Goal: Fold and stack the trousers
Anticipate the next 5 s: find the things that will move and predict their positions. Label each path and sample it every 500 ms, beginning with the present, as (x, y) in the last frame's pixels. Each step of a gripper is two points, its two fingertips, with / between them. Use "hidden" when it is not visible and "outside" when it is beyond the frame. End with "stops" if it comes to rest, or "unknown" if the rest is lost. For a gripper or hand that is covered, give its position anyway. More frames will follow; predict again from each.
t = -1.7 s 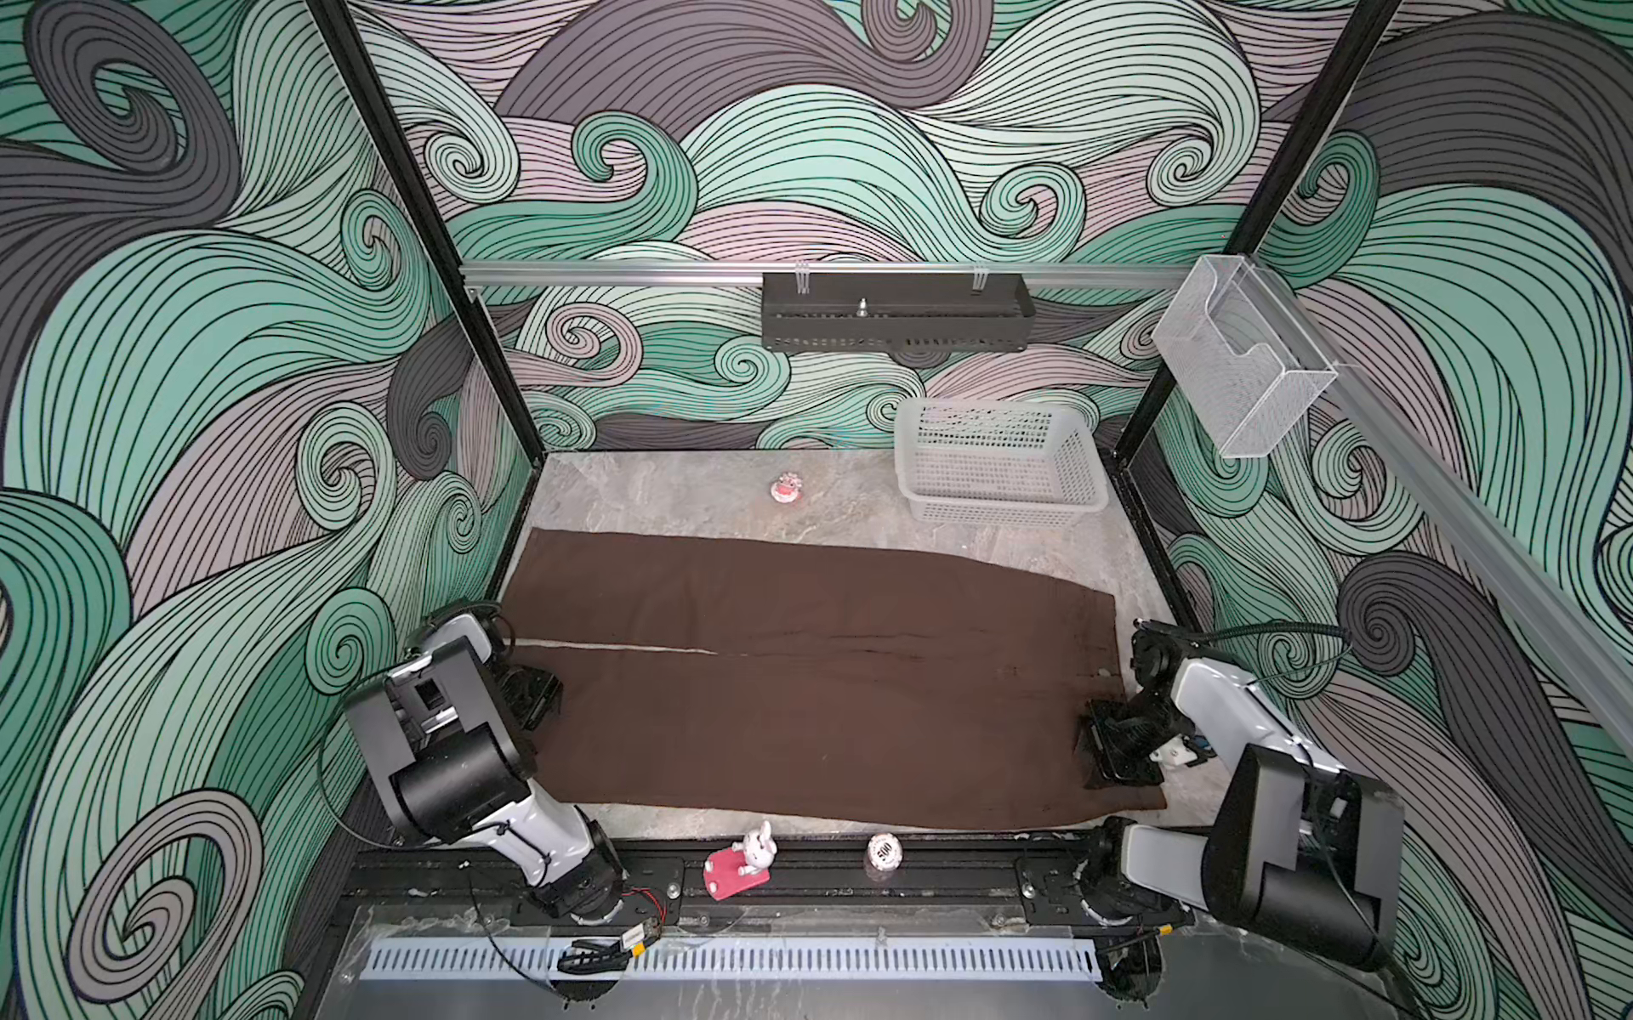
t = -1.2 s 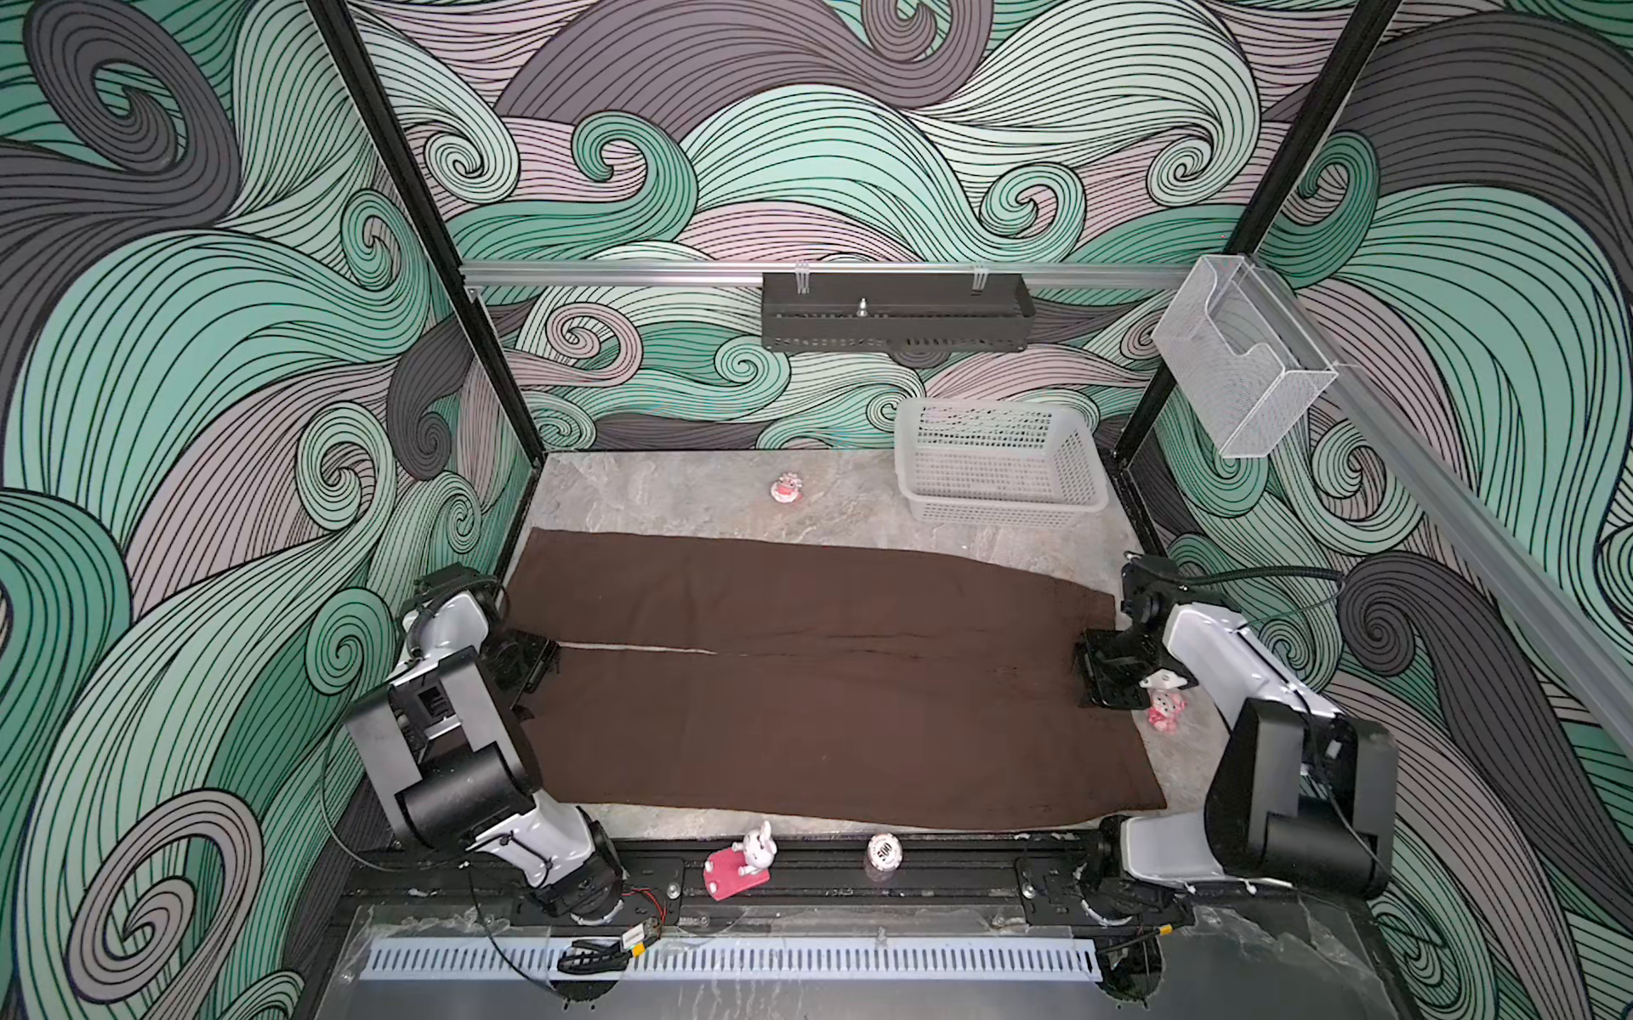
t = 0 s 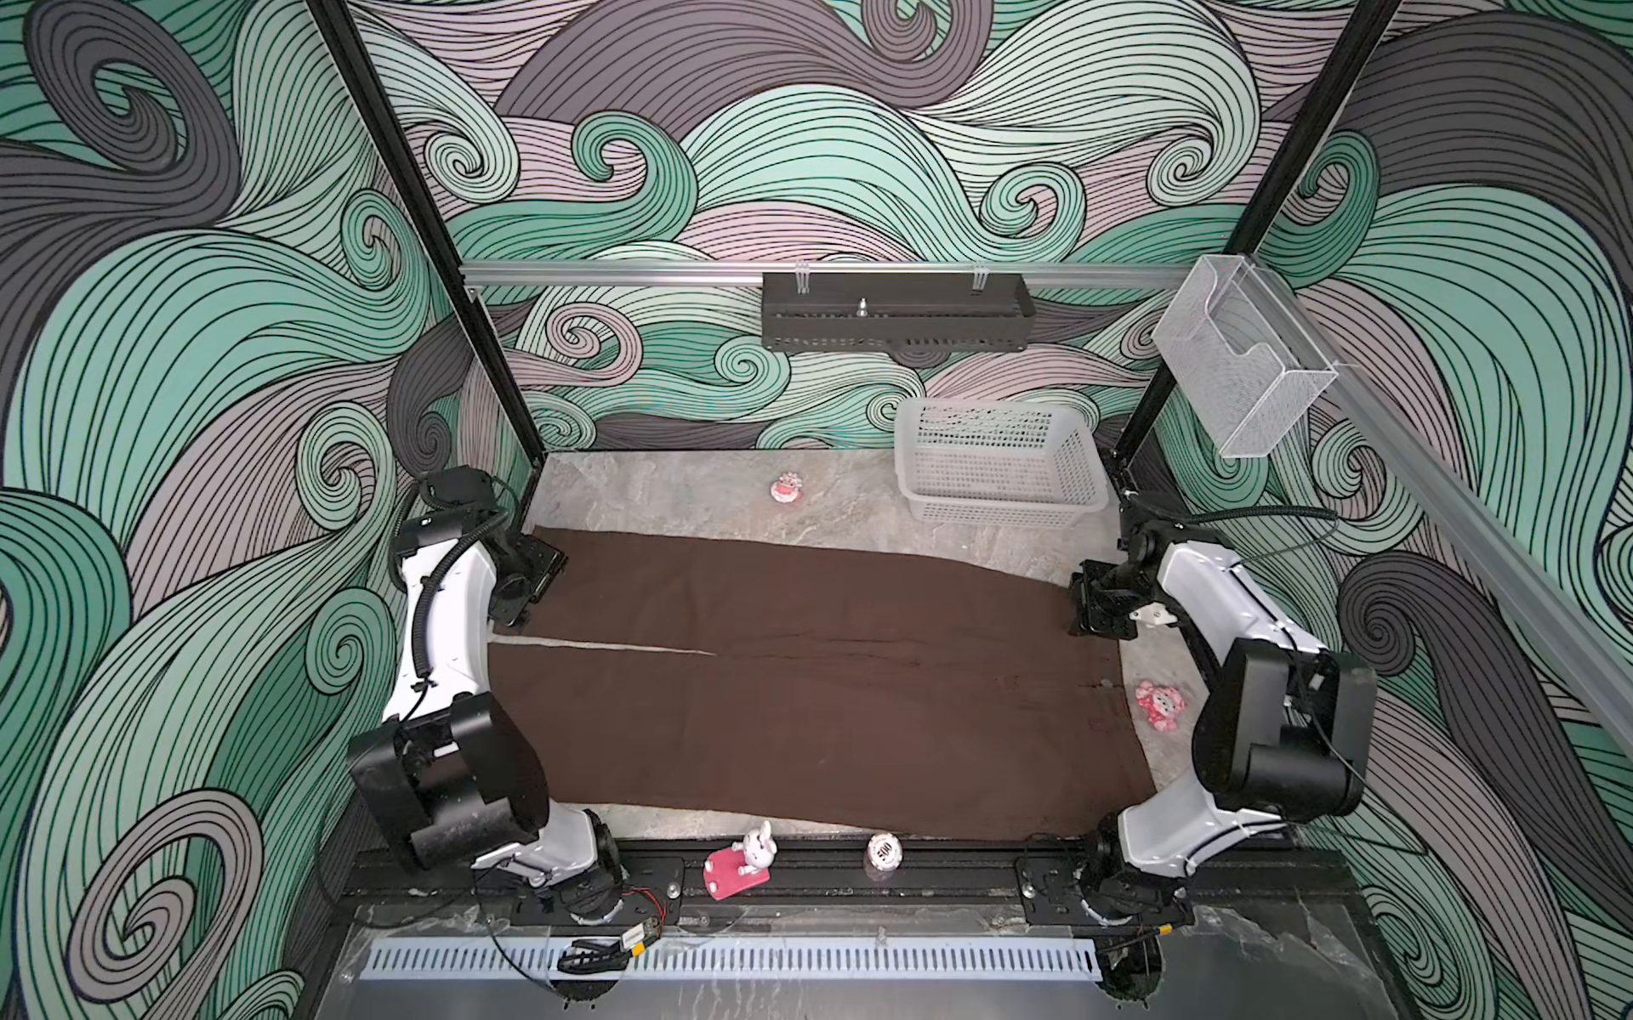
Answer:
robot's left gripper: (531, 611)/(557, 572) (557, 586)/(581, 552) (565, 570)/(588, 538) (572, 558)/(595, 527) (572, 548)/(595, 517) (586, 533)/(605, 503) (594, 515)/(607, 487) (591, 540)/(605, 511) stops
robot's right gripper: (1071, 606)/(1072, 632) (1098, 579)/(1095, 599) (1098, 584)/(1095, 601) (1100, 589)/(1098, 606) (1096, 606)/(1095, 614) (1095, 603)/(1095, 604) (1082, 604)/(1082, 606) (1082, 600)/(1082, 602) (1083, 601)/(1083, 603) (1097, 626)/(1097, 627) (1115, 703)/(1115, 704)

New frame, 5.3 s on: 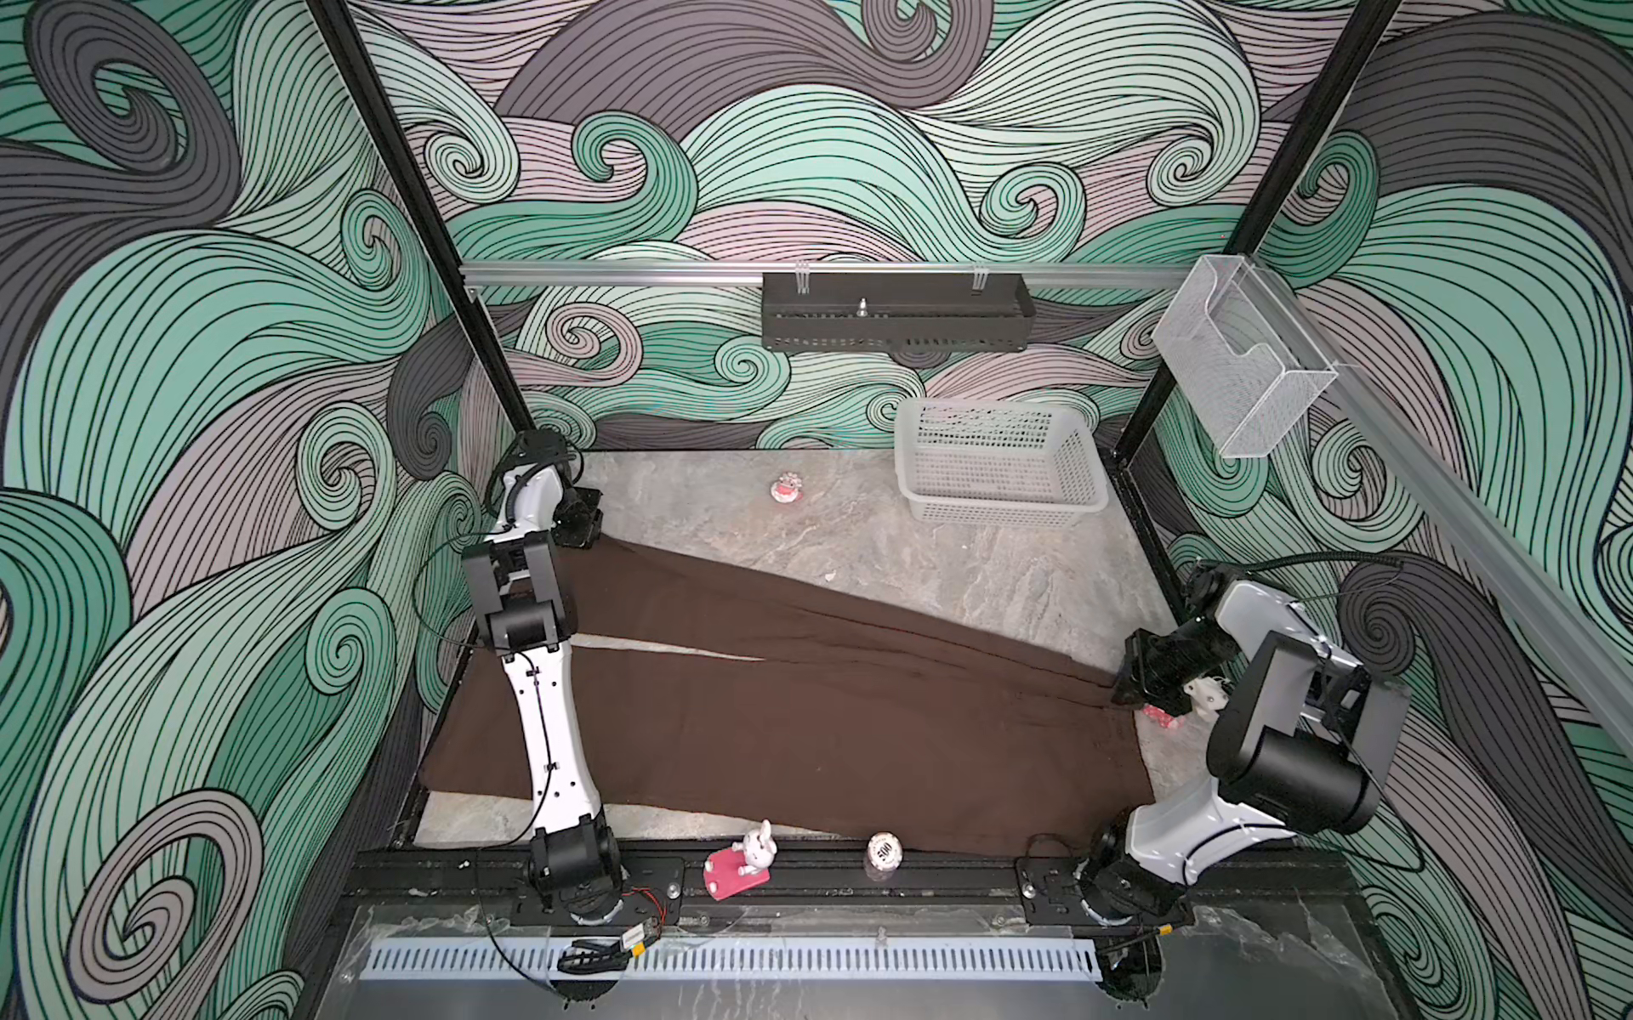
brown trousers: (786, 709) (806, 669) (805, 623) (802, 627) (804, 639) (794, 676) (793, 692) (795, 700) stops
robot's left gripper: (594, 533)/(594, 533) (582, 483)/(582, 483) (575, 455)/(575, 455) (551, 455)/(551, 455) (513, 499)/(513, 498) (503, 570)/(503, 570) (489, 625)/(489, 625) (488, 675)/(488, 675) (489, 717)/(489, 717) (491, 726)/(491, 726) (476, 689)/(476, 689)
robot's right gripper: (1117, 698)/(1117, 700) (1112, 576)/(1112, 578) (1108, 524)/(1108, 525) (1098, 527)/(1098, 529) (1109, 546)/(1110, 548) (1125, 621)/(1126, 623) (1124, 657)/(1125, 659) (1149, 675)/(1149, 677) (1146, 705)/(1147, 707) (1144, 713)/(1145, 715) (1140, 688)/(1141, 690)

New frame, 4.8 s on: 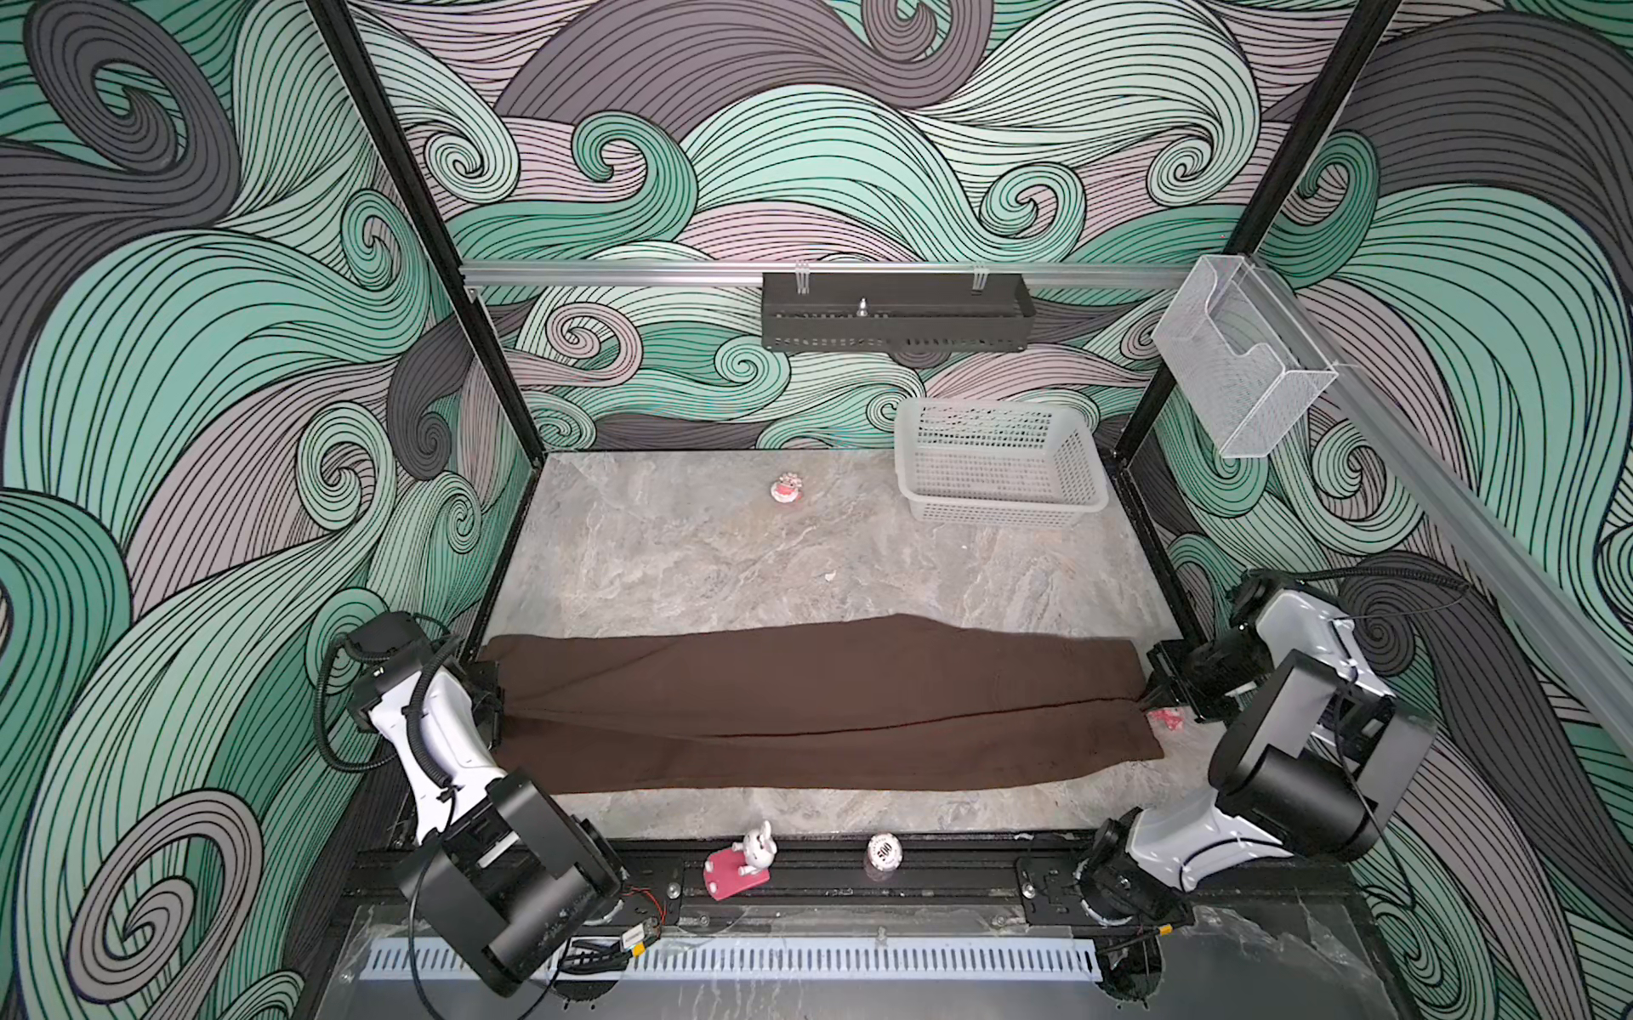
brown trousers: (796, 706) (791, 714) (791, 720) (791, 724) (791, 724) (791, 724) (791, 724) (791, 724) (791, 724) (794, 718) (816, 663)
robot's left gripper: (491, 714)/(491, 714) (463, 672)/(463, 672) (470, 721)/(470, 721) (478, 753)/(478, 753) (471, 779)/(477, 725) (475, 743)/(481, 686) (496, 739)/(500, 692) (502, 743)/(505, 694) (511, 744)/(515, 698) (537, 742)/(544, 702) (568, 678)/(581, 643)
robot's right gripper: (1142, 705)/(1143, 707) (1136, 688)/(1137, 690) (1128, 739)/(1129, 741) (1125, 757)/(1129, 765) (1119, 740)/(1141, 785) (1096, 662)/(1123, 711) (1025, 718)/(1026, 719) (1026, 785)/(1026, 786) (1028, 746)/(1042, 762) (1010, 718)/(1018, 730) (1019, 661)/(1028, 673)

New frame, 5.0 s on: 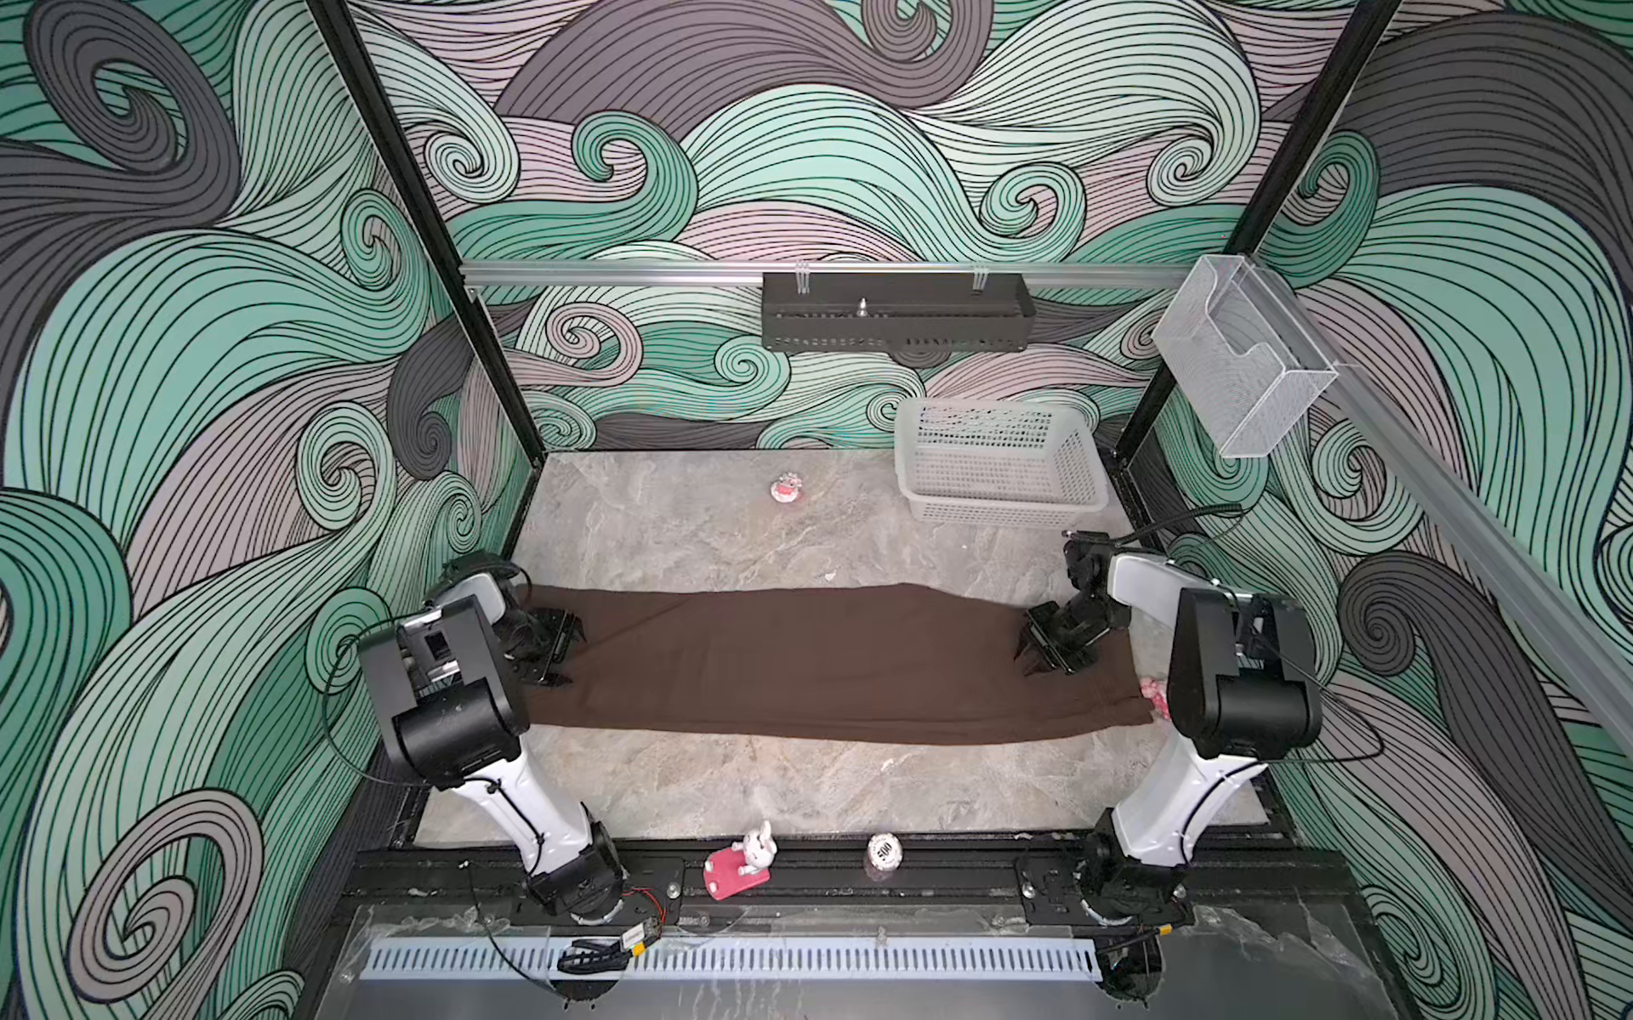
robot's left gripper: (568, 678)/(581, 643) (577, 656)/(593, 618) (512, 600)/(536, 559) (521, 644)/(556, 608) (544, 635)/(550, 630) (519, 586)/(519, 586) (534, 600)/(534, 600) (611, 571)/(611, 571) (839, 618)/(840, 618) (845, 619)/(887, 623) (857, 626)/(897, 635)
robot's right gripper: (1019, 661)/(1028, 673) (1048, 631)/(1057, 642) (1002, 589)/(1020, 608) (974, 631)/(993, 651) (972, 643)/(990, 661) (979, 646)/(995, 663) (981, 646)/(997, 664) (993, 659)/(994, 659) (993, 657)/(995, 659) (1007, 648)/(1013, 655) (1012, 643)/(1018, 650)

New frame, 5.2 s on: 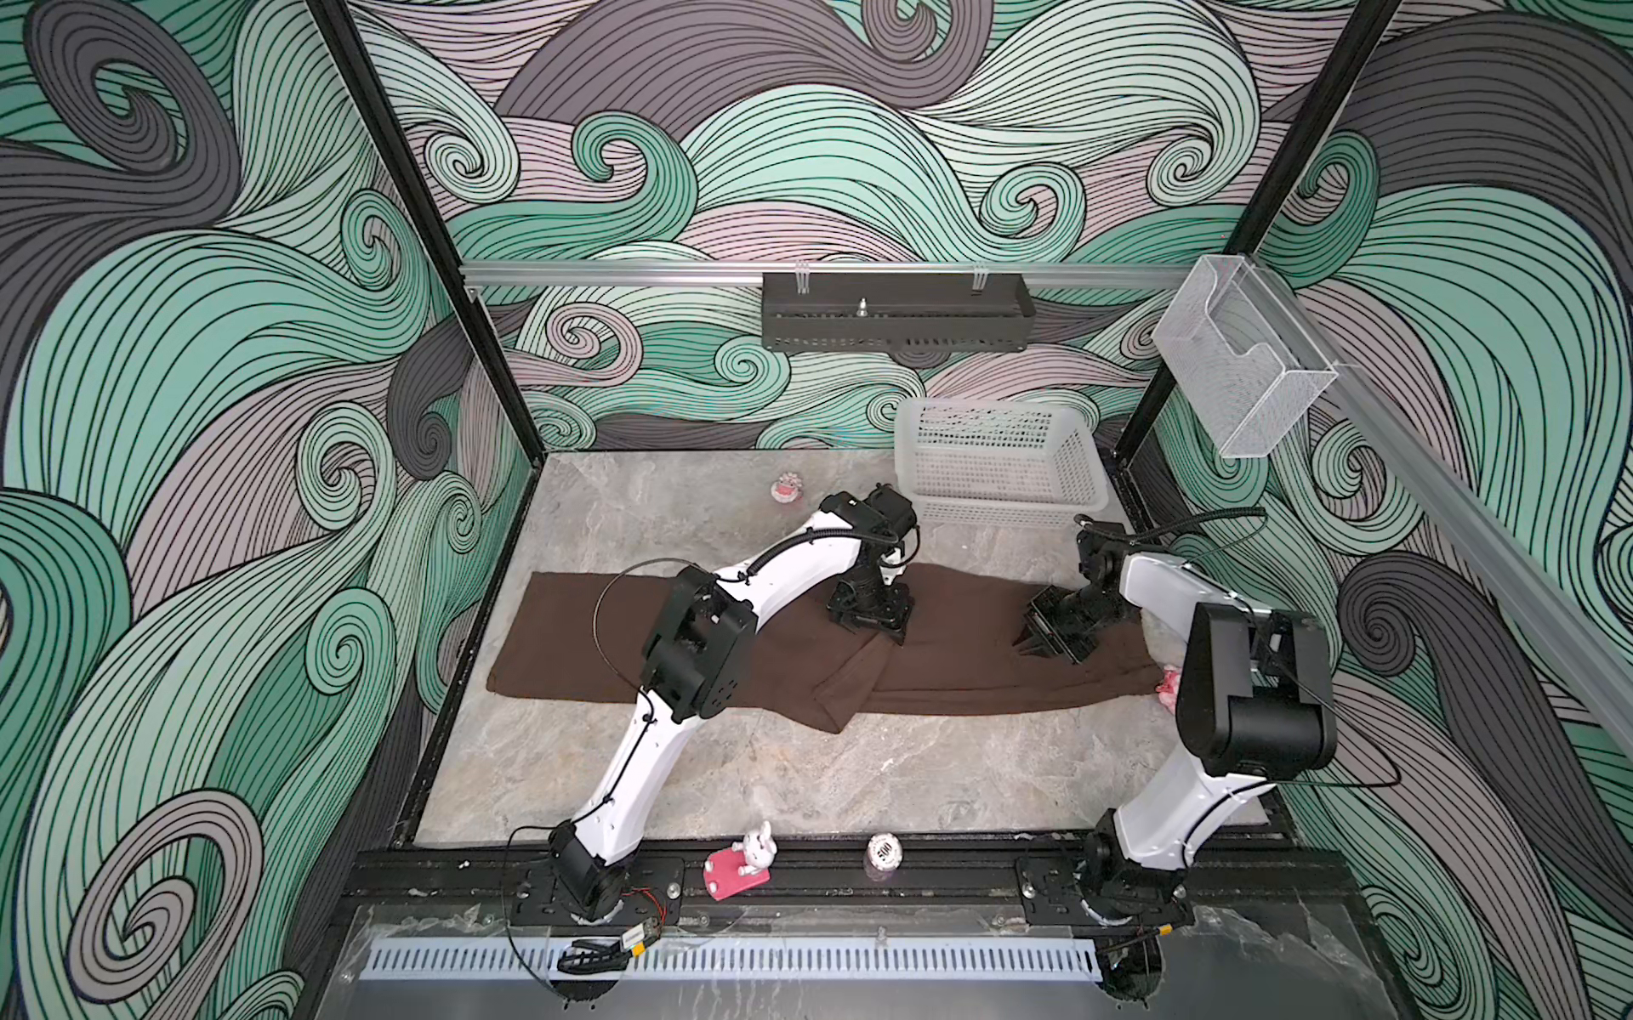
robot's left gripper: (864, 630)/(902, 640) (872, 660)/(894, 665) (882, 660)/(883, 660) (692, 581)/(692, 581) (538, 585)/(538, 585) (515, 598)/(515, 598) (522, 602)/(522, 602) (469, 618)/(512, 603) (492, 686)/(519, 653) (496, 665)/(519, 634) (486, 689)/(511, 662)
robot's right gripper: (1015, 644)/(1021, 651) (1018, 645)/(1023, 653) (1017, 647)/(1023, 654) (1016, 649)/(1021, 656) (1018, 652)/(1024, 660) (1018, 648)/(1028, 660) (1008, 654)/(1028, 680) (1009, 666)/(1032, 696) (1009, 669)/(1027, 693) (1009, 670)/(1024, 690) (1016, 683)/(1016, 683)

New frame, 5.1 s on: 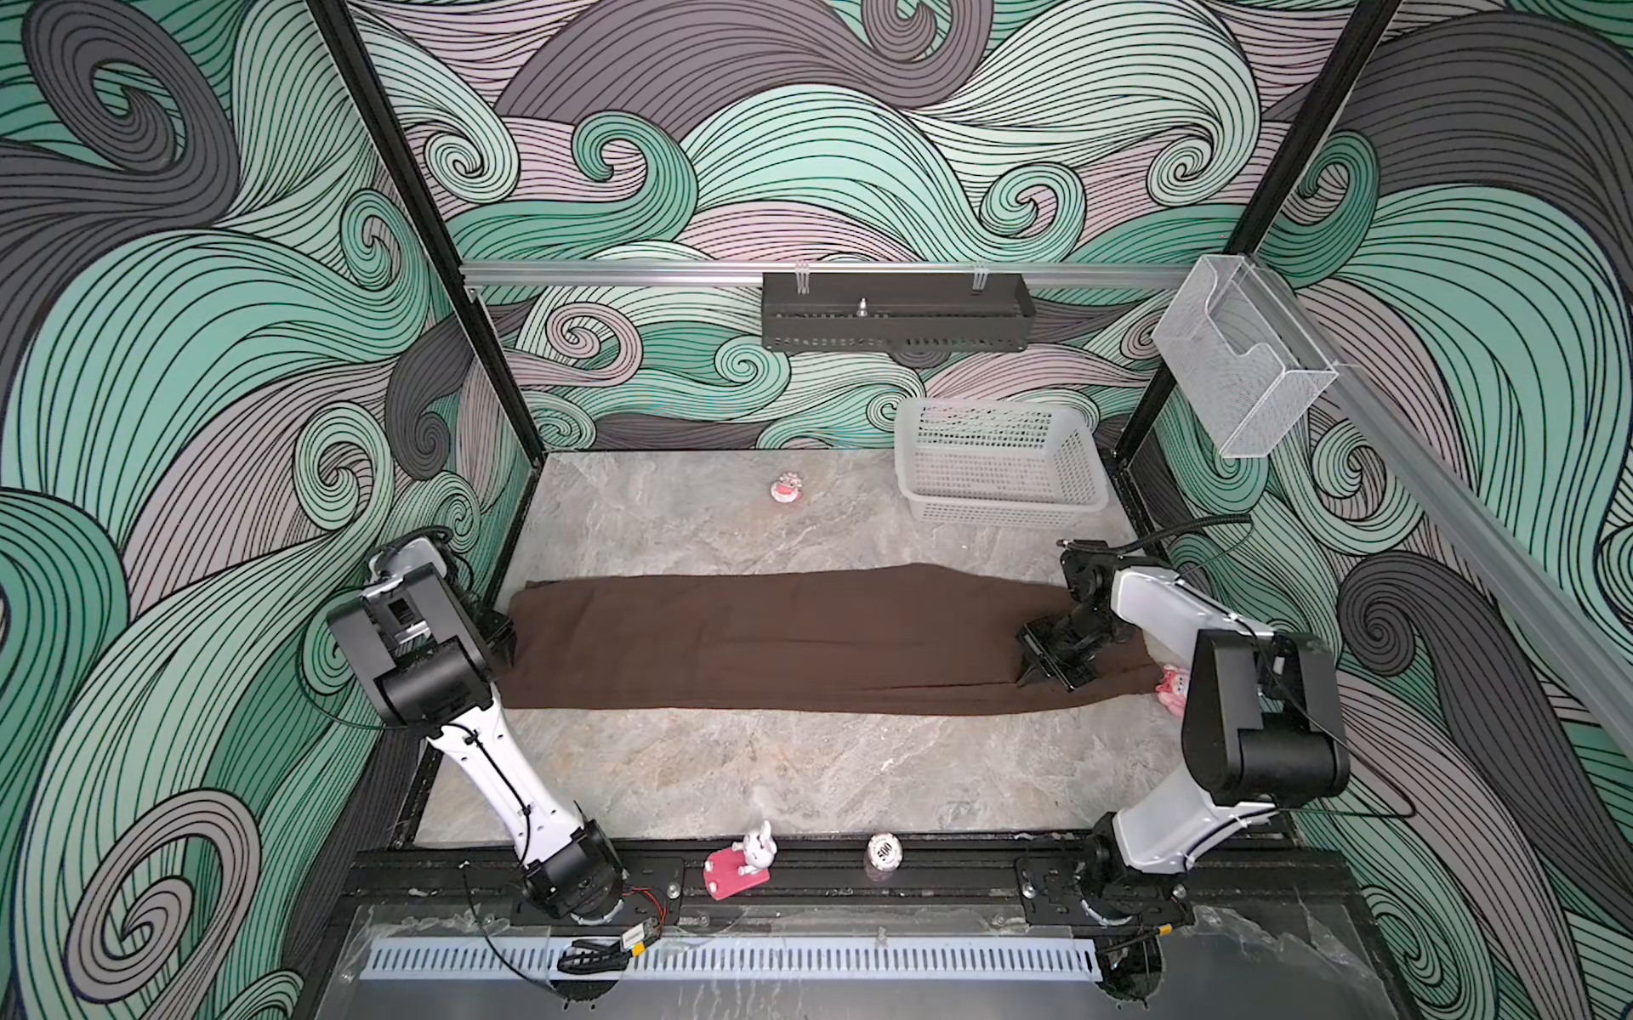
robot's left gripper: (483, 689)/(505, 667) (473, 685)/(498, 660) (515, 596)/(536, 574) (547, 618)/(562, 603) (507, 646)/(533, 624) (486, 616)/(531, 582) (492, 623)/(543, 593) (508, 629)/(549, 608) (551, 621)/(555, 619) (503, 580)/(504, 580) (486, 581)/(486, 580)
robot's right gripper: (1020, 683)/(1020, 684) (1016, 677)/(1030, 694) (984, 605)/(989, 610) (981, 619)/(982, 619) (996, 620)/(997, 620) (956, 610)/(964, 617) (928, 615)/(942, 625) (925, 620)/(939, 630) (921, 618)/(936, 628) (911, 604)/(927, 615) (911, 610)/(927, 621)

